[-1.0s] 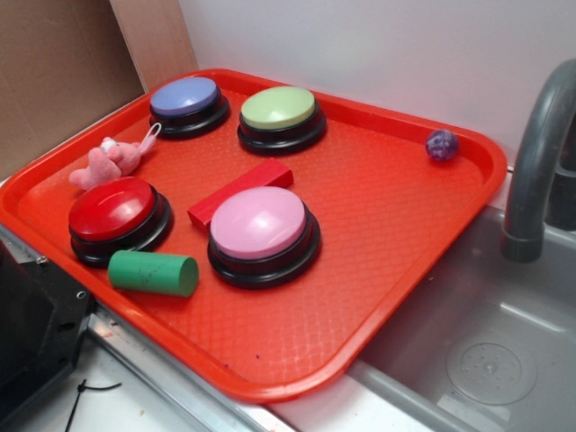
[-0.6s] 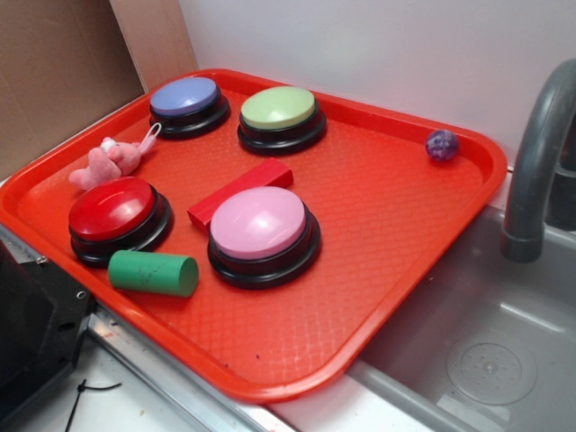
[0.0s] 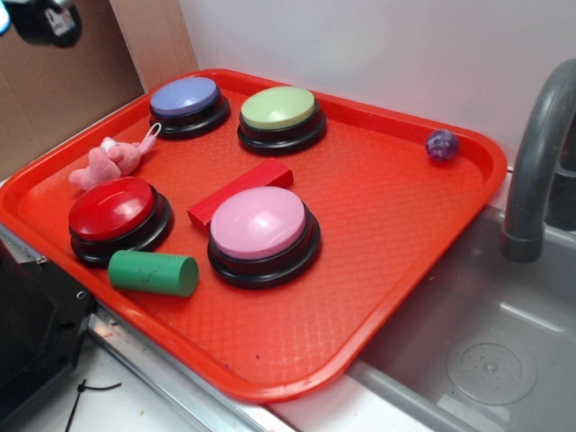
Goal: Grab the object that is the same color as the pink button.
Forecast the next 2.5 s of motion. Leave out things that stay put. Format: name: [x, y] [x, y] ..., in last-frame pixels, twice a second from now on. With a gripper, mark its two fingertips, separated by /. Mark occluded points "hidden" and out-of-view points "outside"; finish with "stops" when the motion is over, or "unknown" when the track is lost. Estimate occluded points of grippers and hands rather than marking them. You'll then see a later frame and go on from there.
pink plush toy: [111, 161] [111, 161] [109, 160] [105, 159] [97, 150] [93, 125]
robot's right gripper: [4, 36]/[65, 43] [22, 96]/[88, 101] [34, 145]/[101, 146] [58, 160]/[122, 157] [75, 178]/[127, 174] [80, 158]/[116, 156]

